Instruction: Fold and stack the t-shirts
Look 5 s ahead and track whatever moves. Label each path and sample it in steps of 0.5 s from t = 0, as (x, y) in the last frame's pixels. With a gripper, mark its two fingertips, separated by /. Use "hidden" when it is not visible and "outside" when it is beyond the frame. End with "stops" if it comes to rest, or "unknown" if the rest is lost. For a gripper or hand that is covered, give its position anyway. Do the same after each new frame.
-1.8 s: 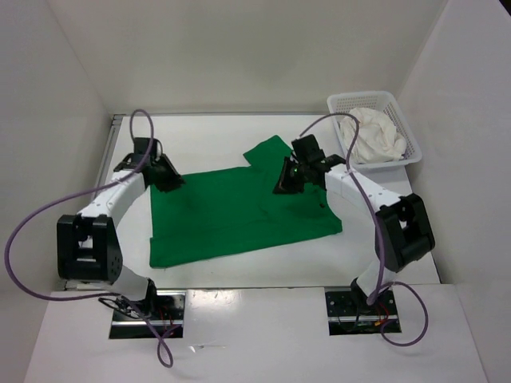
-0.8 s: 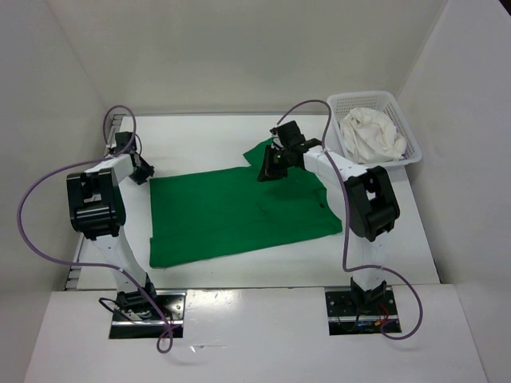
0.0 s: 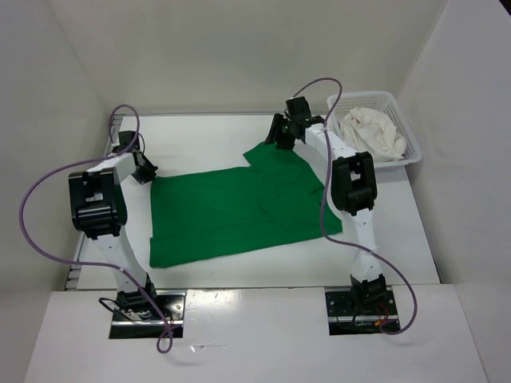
robot's left gripper: (153, 178)/(153, 178) (153, 159)/(153, 159) (156, 166)/(156, 166) (158, 168)/(158, 168) (155, 169)/(155, 169) (153, 176)/(153, 176) (144, 190)/(144, 190) (138, 201)/(143, 196) (181, 199)/(186, 196) (179, 209)/(183, 206) (178, 208)/(183, 204)
robot's right gripper: (265, 143)/(276, 147) (275, 126)/(285, 129) (279, 134)/(285, 136) (280, 136)/(280, 136) (293, 138)/(293, 138) (314, 188)/(314, 188) (319, 205)/(319, 205) (321, 214)/(324, 215) (289, 194)/(293, 195) (277, 196)/(284, 197) (277, 203)/(277, 203)

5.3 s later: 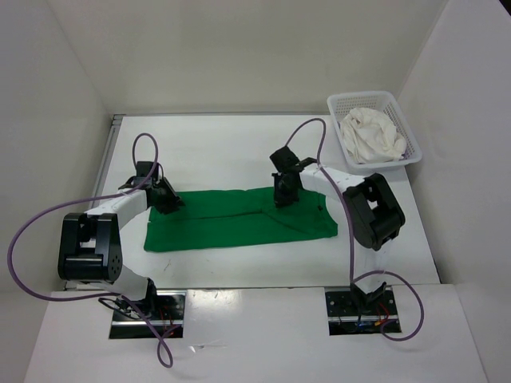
green t-shirt: (242, 217) (242, 217) (242, 217) (242, 217) (242, 217) (242, 217) (242, 217) (241, 217) (241, 217) (240, 217) (232, 212)
robot's left gripper: (179, 207)/(183, 204) (180, 203)/(184, 200) (197, 190)/(201, 187) (240, 199)/(245, 197) (235, 194)/(240, 192) (216, 200)/(220, 197) (213, 199)/(218, 197) (209, 198)/(213, 195) (202, 199)/(206, 195) (198, 191)/(202, 187) (211, 176)/(217, 173)
robot's right gripper: (277, 207)/(277, 207) (262, 227)/(270, 228) (277, 225)/(277, 225) (277, 230)/(280, 231) (313, 183)/(318, 185) (320, 181)/(323, 182) (315, 178)/(319, 179) (316, 181)/(316, 181) (320, 182)/(321, 182) (319, 175)/(320, 175) (294, 216)/(294, 216)

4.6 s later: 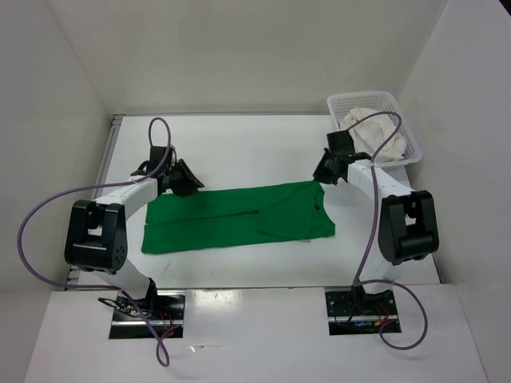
green t-shirt: (240, 217) (229, 210) (218, 189) (215, 183) (215, 183) (231, 188) (254, 198) (261, 201) stops
robot's left gripper: (198, 189)/(203, 186) (213, 175)/(218, 173) (209, 187)/(214, 185) (202, 180)/(202, 180) (185, 193)/(192, 188) (182, 196)/(190, 192) (207, 222)/(217, 219) (217, 264)/(228, 261) (220, 278)/(229, 276) (221, 273)/(234, 270) (225, 272)/(233, 270)
robot's right gripper: (314, 179)/(314, 179) (289, 210)/(289, 210) (258, 144)/(258, 144) (249, 152)/(249, 152) (214, 218)/(225, 221) (228, 218)/(228, 218) (284, 223)/(294, 228) (292, 251)/(302, 258) (291, 273)/(297, 277) (289, 269)/(294, 272) (291, 269)/(293, 271)

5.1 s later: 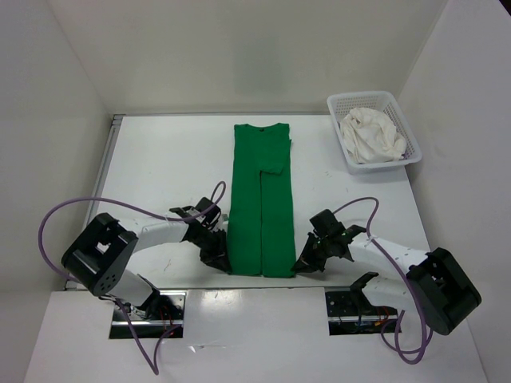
green t-shirt: (261, 201) (261, 190) (261, 176) (261, 171) (262, 171) (263, 176) (265, 185) stops
robot's left gripper: (229, 270)/(231, 270) (229, 255)/(229, 255) (233, 183)/(233, 183) (230, 177)/(233, 175) (244, 171)/(249, 168) (249, 215)/(254, 212) (233, 228)/(239, 226) (241, 219)/(248, 217) (236, 221)/(245, 218) (223, 229)/(233, 225) (228, 231)/(234, 228)
robot's right gripper: (293, 270)/(293, 270) (290, 251)/(290, 251) (293, 185)/(293, 185) (291, 175)/(292, 175) (293, 173)/(294, 174) (284, 209)/(284, 209) (282, 216)/(284, 217) (266, 198)/(266, 198) (268, 176)/(268, 176) (284, 203)/(289, 205) (290, 228)/(298, 232)

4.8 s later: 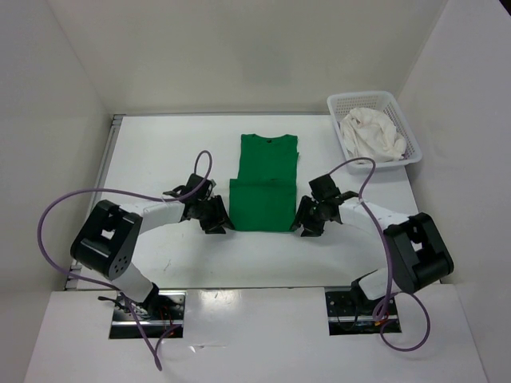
green t-shirt: (265, 185) (265, 185) (265, 187) (267, 193) (270, 179) (274, 170) (274, 170) (272, 172) (272, 172) (222, 160) (156, 146)
robot's left gripper: (226, 232)/(234, 228) (230, 230)/(231, 229) (227, 231)/(227, 231) (228, 205)/(228, 205) (242, 155)/(242, 155) (233, 142)/(241, 136) (257, 181)/(266, 177) (241, 192)/(257, 183) (238, 174)/(250, 168) (254, 164)/(254, 164) (142, 140)/(144, 137)
robot's right gripper: (291, 229)/(300, 234) (292, 229)/(292, 229) (289, 235)/(289, 235) (295, 213)/(295, 213) (301, 162)/(301, 162) (295, 141)/(302, 146) (301, 167)/(301, 167) (303, 180)/(303, 180) (300, 166)/(305, 169) (298, 172)/(303, 175) (297, 176)/(302, 180)

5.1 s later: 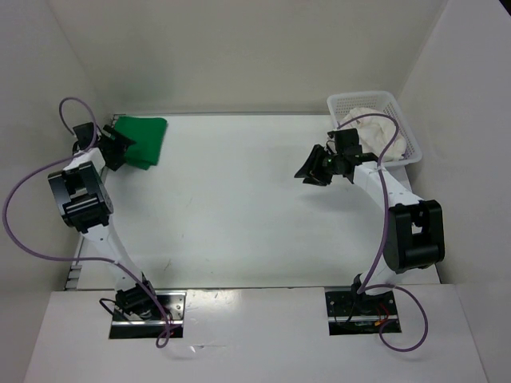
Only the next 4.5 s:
cream white t-shirt: (372, 136) (372, 136) (372, 136) (372, 136) (371, 128) (368, 112) (285, 153) (250, 186) (256, 204) (261, 220)
robot's left gripper: (126, 159)/(136, 142) (129, 177)/(140, 156) (196, 187)/(203, 182) (224, 210)/(236, 203) (225, 211)/(237, 204) (225, 198)/(238, 191) (191, 178)/(202, 166) (177, 191)/(188, 178) (210, 227)/(228, 222) (228, 225)/(228, 225)
robot's right gripper: (295, 176)/(302, 180) (302, 172)/(303, 173) (329, 126)/(330, 126) (372, 133)/(389, 148) (364, 137)/(366, 139) (370, 95)/(370, 95) (311, 31)/(311, 31) (282, 164)/(282, 164) (295, 168)/(295, 168) (296, 170)/(296, 170)

